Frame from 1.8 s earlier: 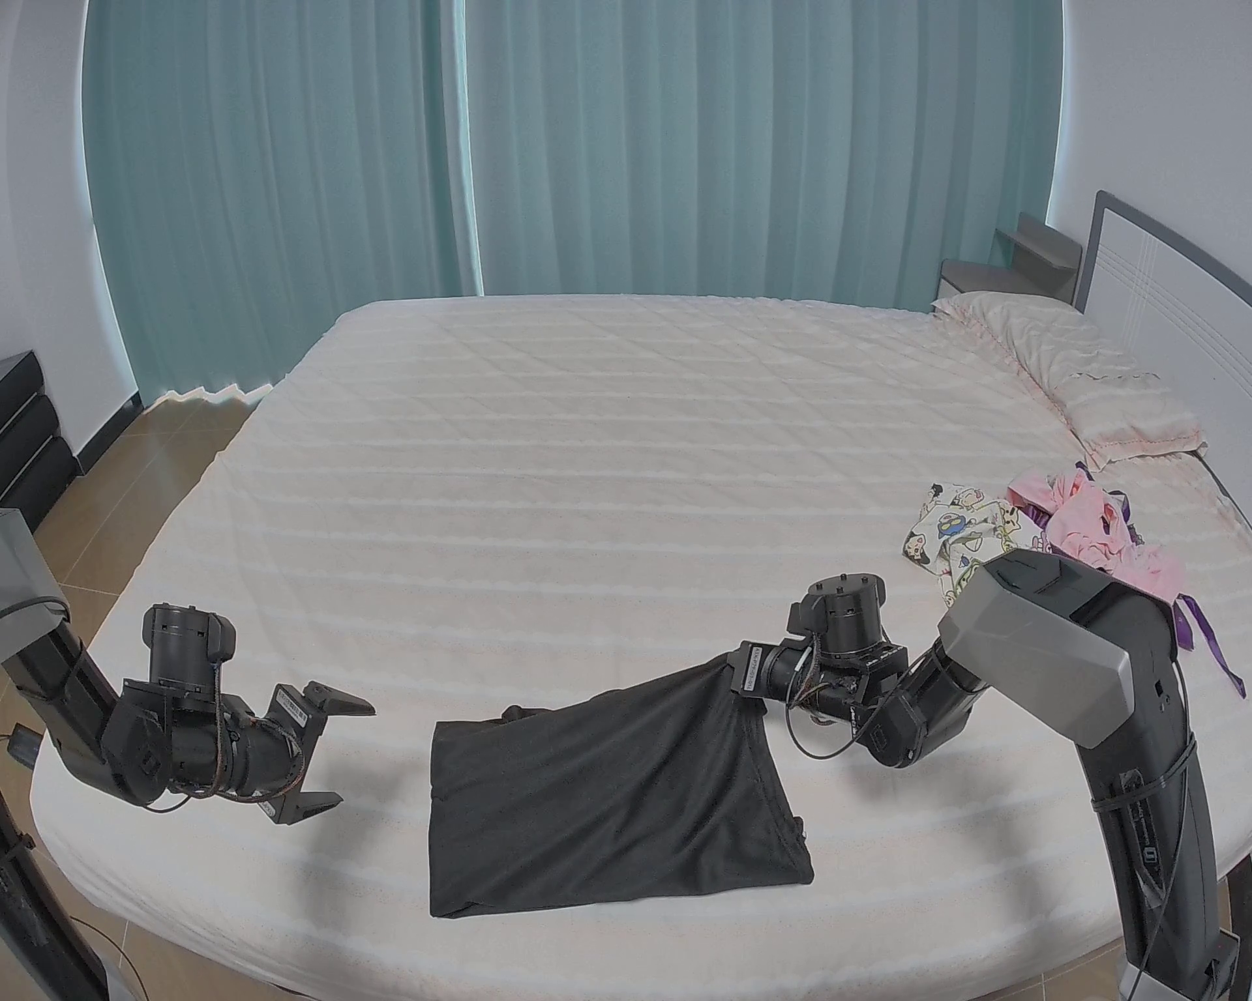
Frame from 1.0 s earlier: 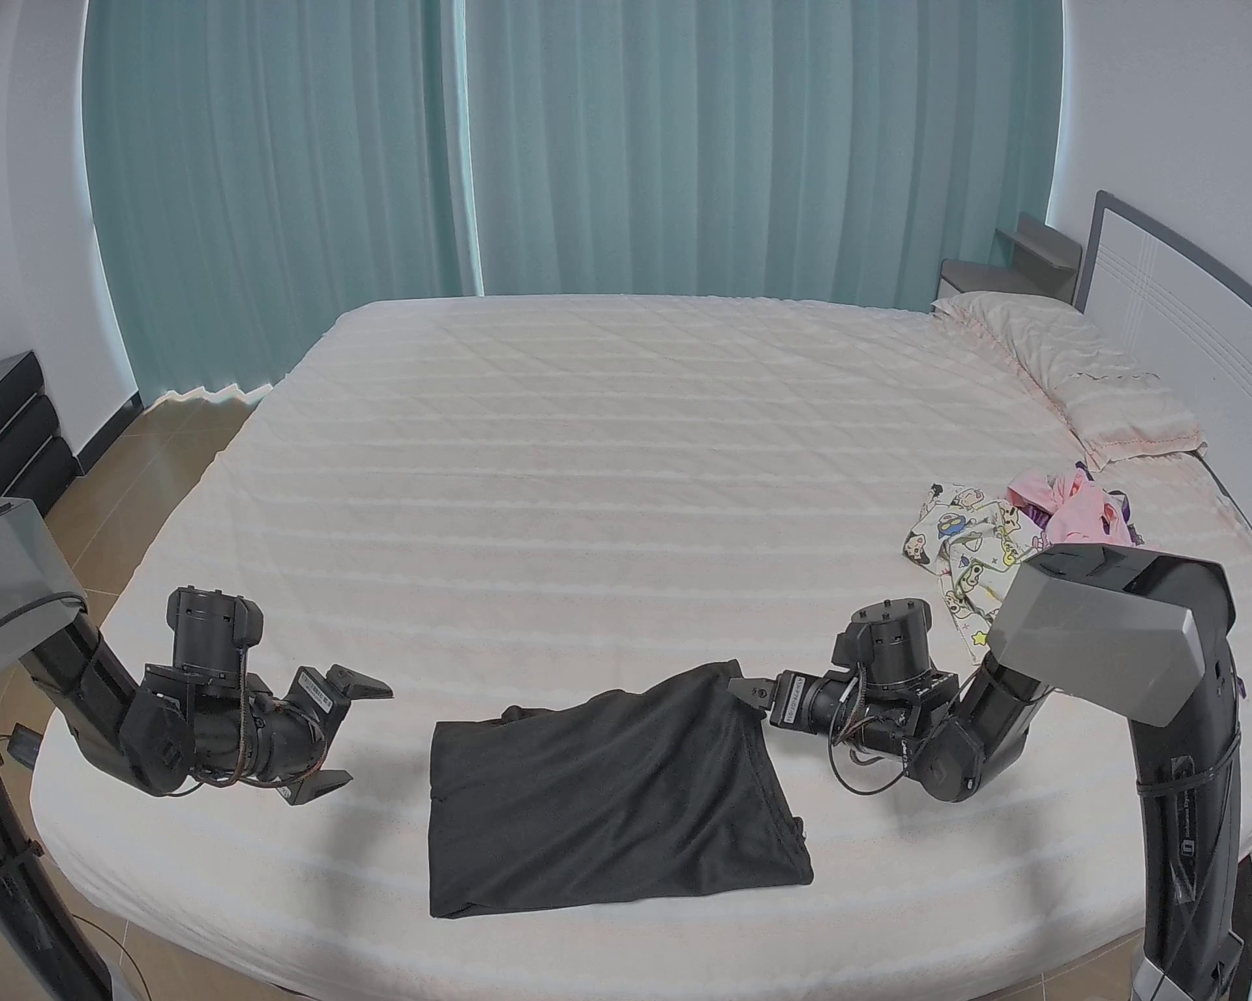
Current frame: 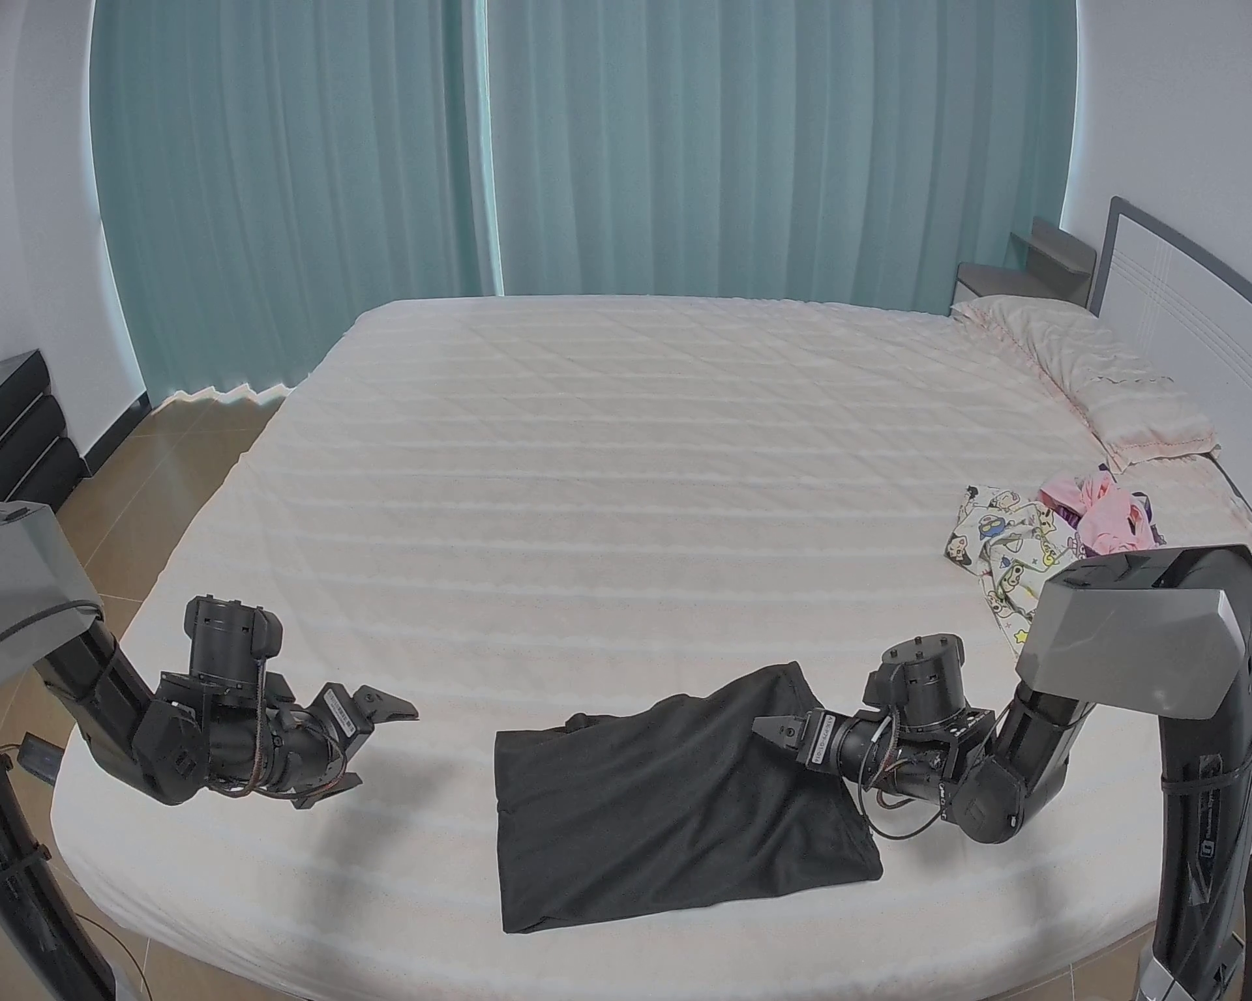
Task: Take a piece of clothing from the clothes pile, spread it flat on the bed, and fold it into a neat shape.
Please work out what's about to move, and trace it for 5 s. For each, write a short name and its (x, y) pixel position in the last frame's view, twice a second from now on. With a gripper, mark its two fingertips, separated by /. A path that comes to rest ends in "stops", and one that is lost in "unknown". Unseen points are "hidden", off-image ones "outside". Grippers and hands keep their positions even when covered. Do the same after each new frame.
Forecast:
black garment: (685, 807) (685, 808) (685, 809) (683, 808) (678, 806) (674, 807) (671, 807) (673, 807) (672, 804) (670, 784) (669, 760)
robot's left gripper: (360, 778)/(416, 714) (455, 769)/(531, 739) (484, 778)/(545, 757) (497, 744)/(502, 743) (490, 747)/(494, 745) (485, 749)/(489, 748) (481, 747)/(485, 745) (473, 750)/(490, 743) (430, 806)/(501, 774) (439, 820)/(510, 791) (458, 842)/(537, 825)
robot's right gripper: (761, 720)/(832, 740) (768, 735)/(839, 750) (771, 737)/(841, 752) (770, 787)/(840, 786) (792, 833)/(862, 815) (803, 854)/(866, 832) (850, 865)/(854, 863) (845, 865)/(872, 851) (813, 789)/(879, 781) (781, 694)/(848, 703) (751, 666)/(819, 676)

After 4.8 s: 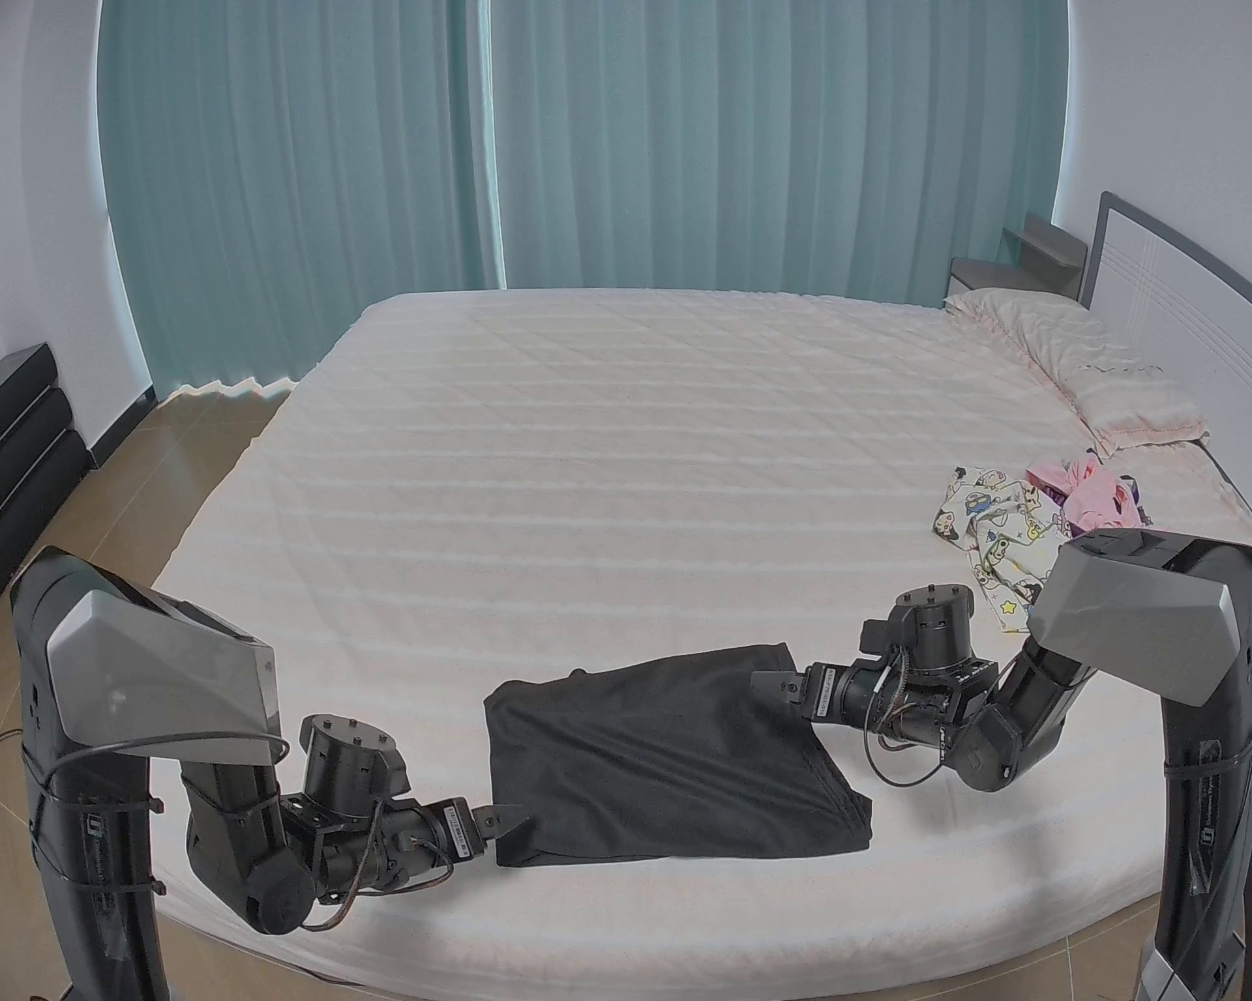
robot's left gripper: (443, 832)/(521, 812) (471, 836)/(549, 813) (492, 841)/(568, 824) (518, 852)/(523, 851) (511, 861)/(516, 860) (508, 866)/(513, 865) (508, 866)/(513, 865) (480, 870)/(543, 859) (457, 819)/(529, 785) (451, 730)/(516, 690) (461, 720)/(520, 686)
robot's right gripper: (757, 674)/(826, 682) (747, 661)/(814, 674) (743, 645)/(807, 665) (743, 639)/(807, 659) (760, 645)/(777, 649) (776, 639)/(779, 640) (786, 622)/(789, 623) (762, 623)/(811, 638) (780, 649)/(841, 681) (787, 687)/(848, 719) (788, 695)/(849, 726)

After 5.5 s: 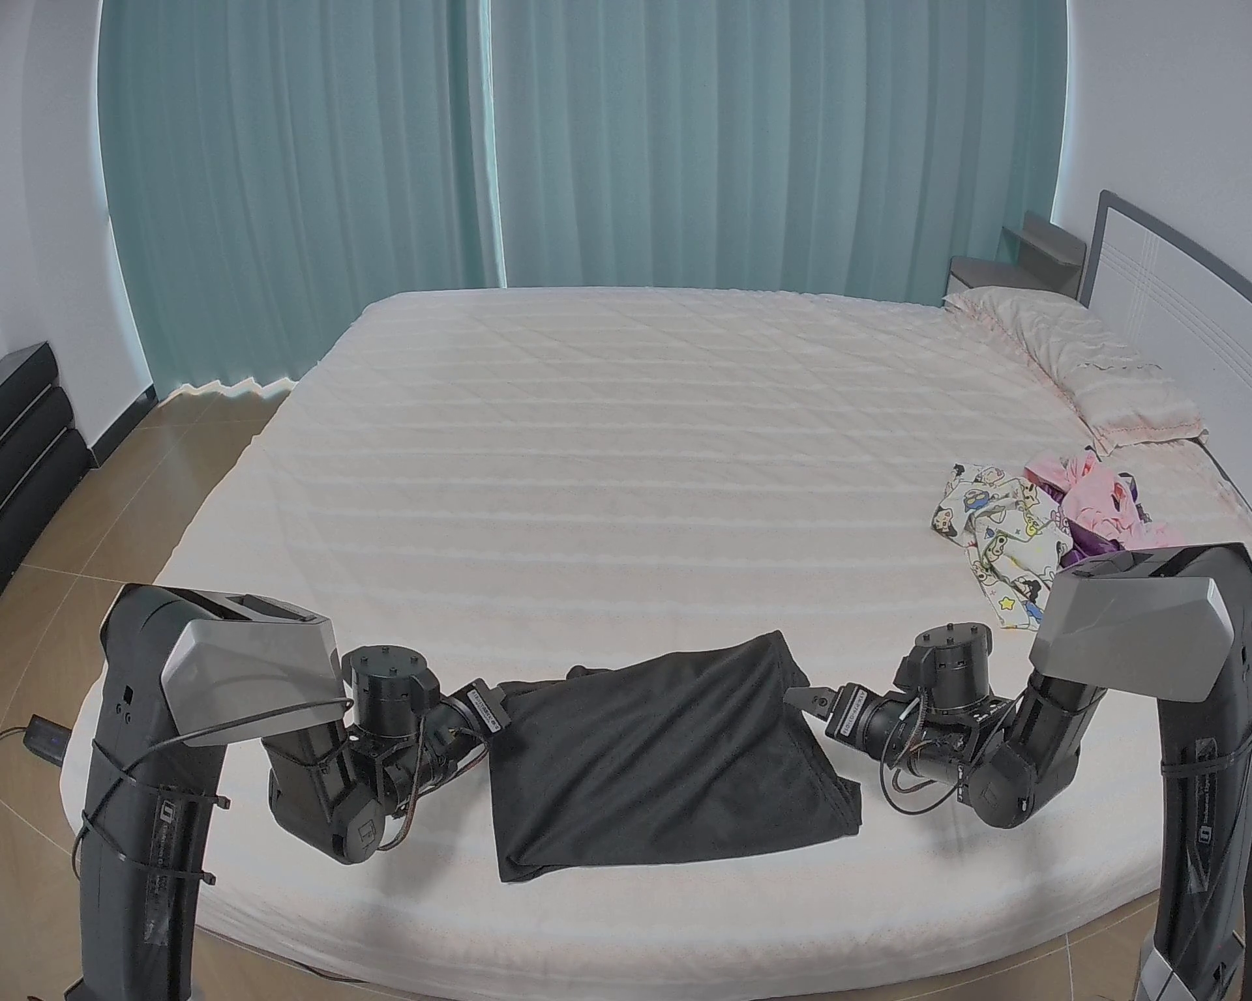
robot's left gripper: (494, 693)/(498, 691) (479, 698)/(500, 684) (479, 714)/(539, 681) (503, 689)/(507, 687) (489, 677)/(492, 675) (484, 673)/(488, 671) (456, 702)/(512, 659) (442, 709)/(496, 661) stops
robot's right gripper: (791, 692)/(852, 724) (792, 691)/(853, 723) (790, 690)/(851, 722) (790, 688)/(851, 720) (790, 690)/(850, 721) (790, 690)/(851, 722) (779, 694)/(843, 717) (732, 710)/(798, 719) (710, 727)/(778, 727) (739, 738)/(744, 737) (746, 726)/(752, 727)

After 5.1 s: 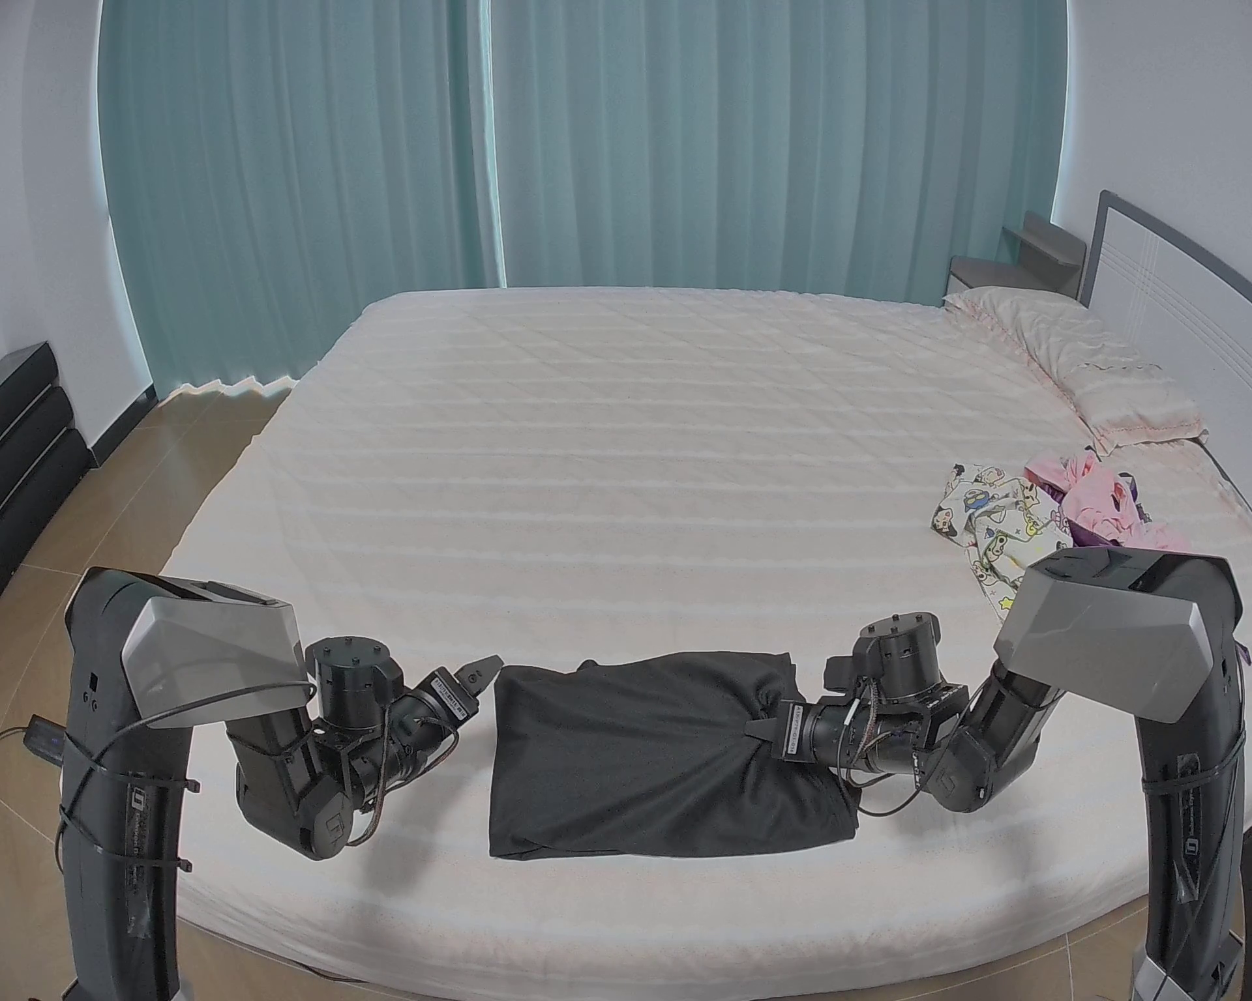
black garment: (665, 757) (682, 756) (689, 755) (693, 755) (697, 758) (701, 761) (707, 765) (714, 769) stops
robot's left gripper: (442, 709)/(497, 662) (443, 705)/(498, 658) (448, 711)/(504, 664) (454, 717)/(512, 671) (454, 715)/(512, 670) (461, 719)/(520, 674) (463, 722)/(523, 678) (468, 725)/(528, 681) (467, 731)/(527, 688) (498, 718)/(560, 676) (542, 717)/(611, 684)
robot's right gripper: (752, 724)/(757, 725) (773, 722)/(778, 723) (780, 723)/(786, 724) (782, 727)/(788, 728) (787, 729)/(792, 730) (807, 732)/(812, 733) (822, 740)/(828, 741) (825, 742)/(830, 743) (809, 748)/(842, 755) (835, 758)/(891, 770) (827, 801)/(882, 804)

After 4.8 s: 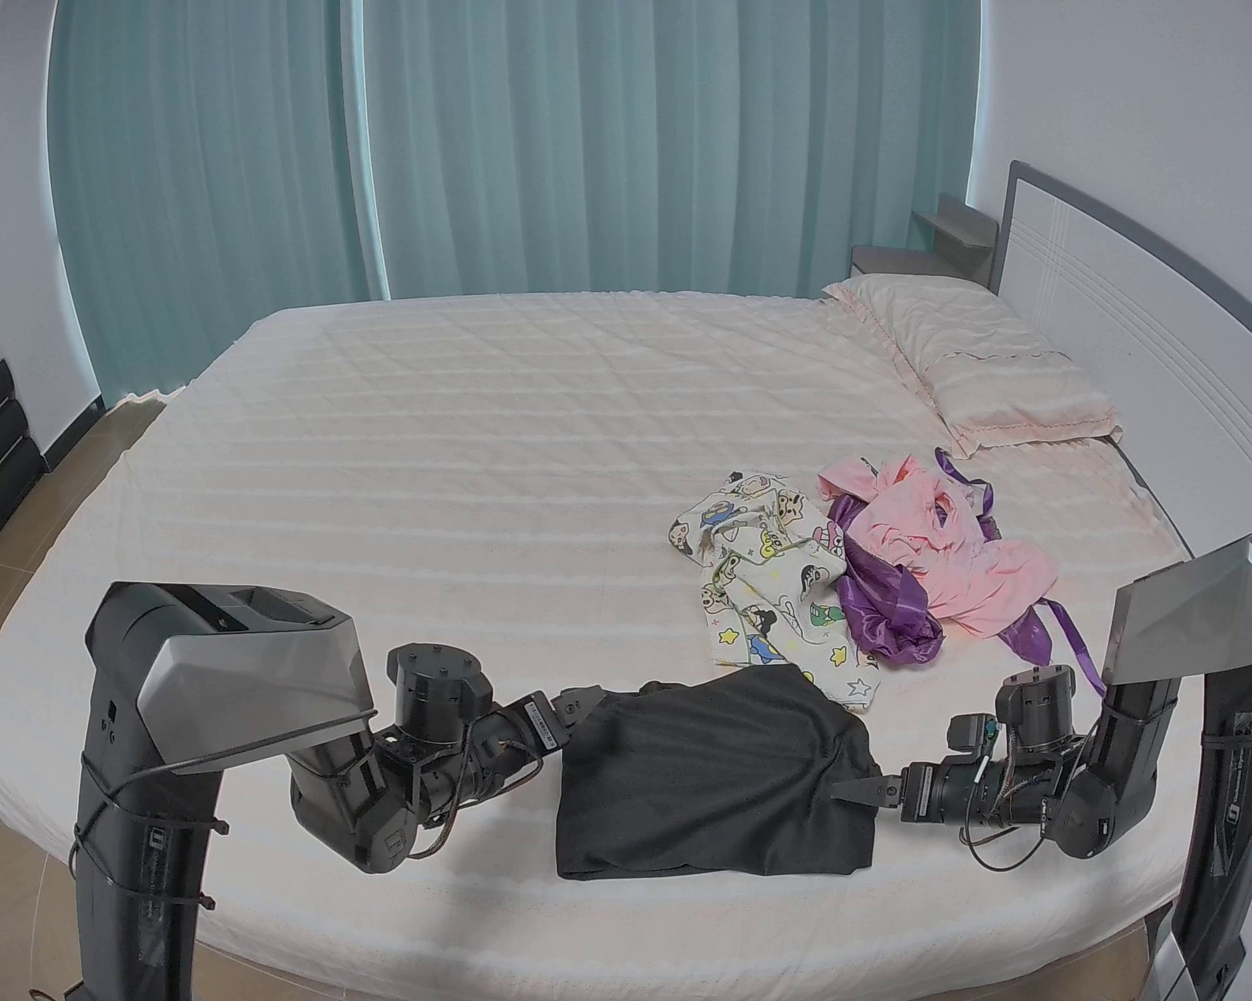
robot's left gripper: (528, 725)/(597, 691) (563, 714)/(614, 693) (559, 684)/(563, 682) (518, 706)/(565, 683) (496, 746)/(566, 712) (533, 814)/(613, 805) (555, 844)/(587, 842) (555, 865)/(560, 865) (545, 874)/(550, 874) (509, 874)/(588, 872) (480, 859)/(558, 835)
robot's right gripper: (835, 787)/(889, 793) (819, 818)/(875, 819) (849, 848)/(853, 847) (833, 855)/(861, 850) (835, 763)/(888, 774) (815, 695)/(867, 722) (809, 687)/(862, 714) (788, 696)/(837, 719) (816, 692)/(819, 694) (803, 684)/(846, 706) (834, 777)/(889, 786)

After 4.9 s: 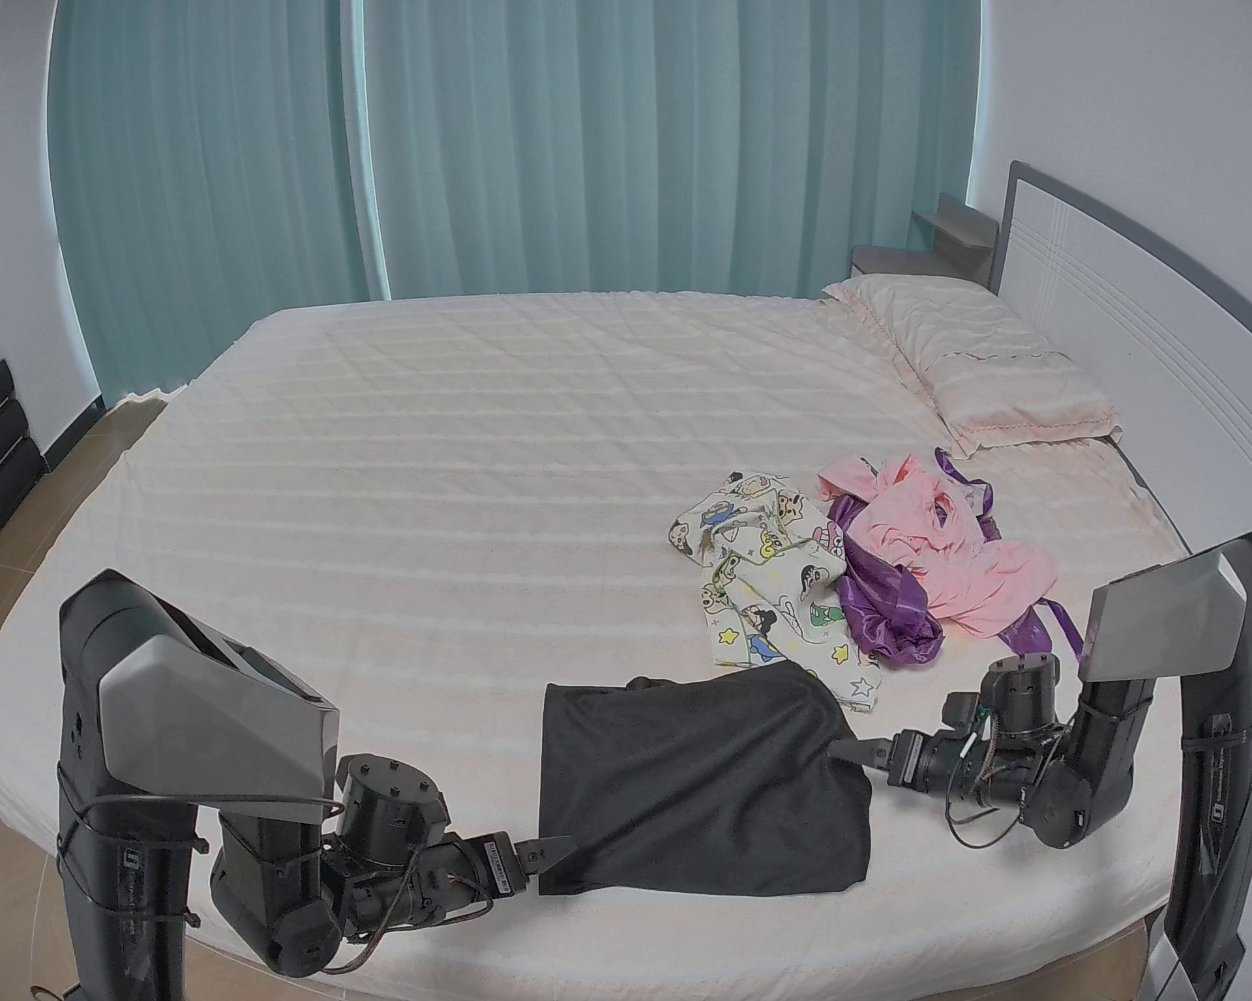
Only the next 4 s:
robot's left gripper: (488, 859)/(568, 841) (454, 843)/(522, 808) (448, 845)/(516, 810) (441, 842)/(508, 806) (366, 757)/(432, 717) (239, 742)/(303, 702) (100, 772)/(156, 747) (14, 810)/(70, 806) (35, 822)/(113, 852)
robot's right gripper: (833, 747)/(886, 764) (831, 838)/(864, 836) (869, 857)/(873, 856) (849, 856)/(907, 844) (947, 730)/(1004, 727) (1069, 694)/(1116, 689) (1122, 843)/(1162, 803) (1167, 855)/(1224, 798) (1175, 845)/(1243, 797)

